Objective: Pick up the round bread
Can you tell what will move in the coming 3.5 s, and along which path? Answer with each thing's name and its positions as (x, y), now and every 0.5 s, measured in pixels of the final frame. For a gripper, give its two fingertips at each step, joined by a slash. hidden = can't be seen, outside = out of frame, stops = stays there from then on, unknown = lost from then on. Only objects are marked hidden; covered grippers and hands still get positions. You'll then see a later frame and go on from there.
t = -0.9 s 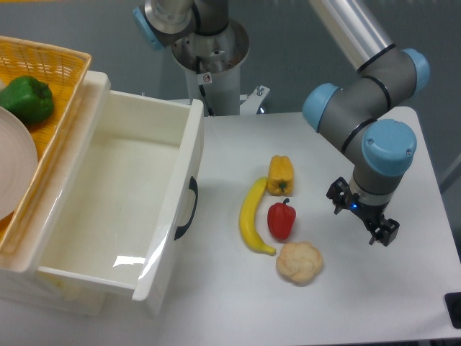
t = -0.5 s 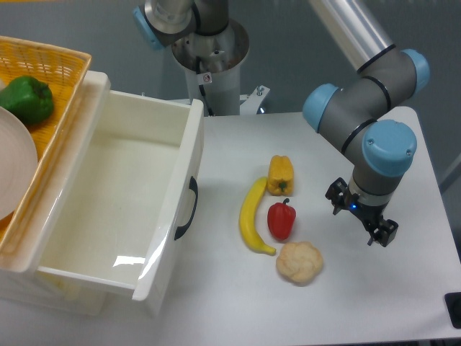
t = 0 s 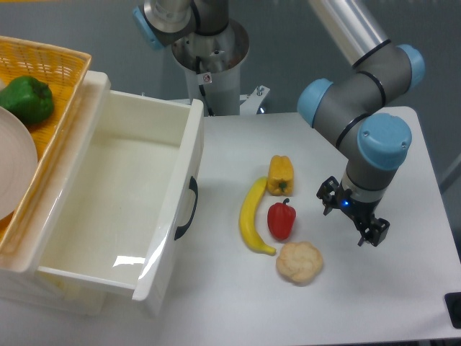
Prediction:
round beige bread: (300, 262) (300, 262) (300, 262) (302, 264) (308, 268) (313, 271) (321, 274) (334, 267)
gripper: (360, 242)/(328, 214) (353, 234)/(318, 211) (337, 245)/(302, 225) (320, 258)/(285, 242) (314, 259)/(281, 242) (305, 256)/(305, 256) (313, 258)/(313, 258) (330, 250)/(330, 250)

